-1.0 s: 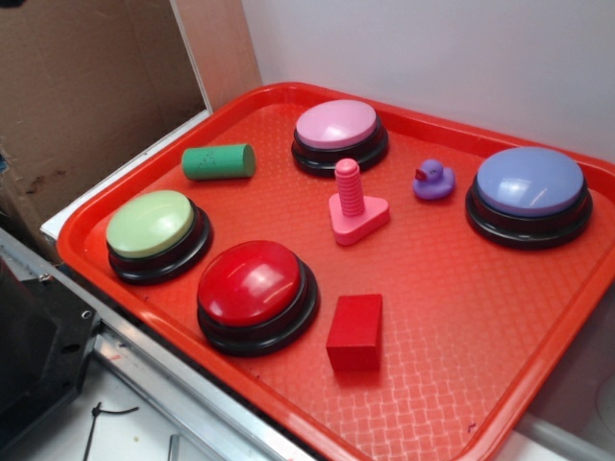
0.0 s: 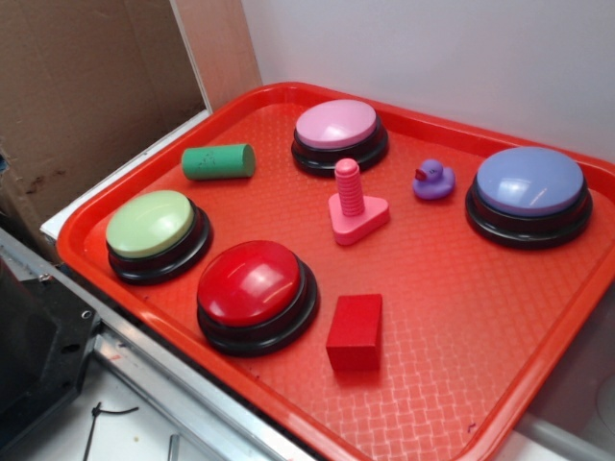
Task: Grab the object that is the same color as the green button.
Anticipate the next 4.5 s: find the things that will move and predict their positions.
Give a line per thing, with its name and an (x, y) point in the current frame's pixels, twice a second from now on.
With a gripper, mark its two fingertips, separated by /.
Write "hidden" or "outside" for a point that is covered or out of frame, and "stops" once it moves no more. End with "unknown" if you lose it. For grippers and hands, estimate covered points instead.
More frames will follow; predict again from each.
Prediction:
green cylinder: (218, 161) (218, 161) (218, 161) (218, 161) (218, 161) (219, 161) (222, 158) (189, 124) hidden hidden
robot's right gripper: outside outside outside (148, 72)/(140, 104) (191, 120)/(182, 156) (196, 159)/(189, 194) (194, 163)/(192, 190) (148, 118)/(169, 139) (90, 1)/(133, 0) outside

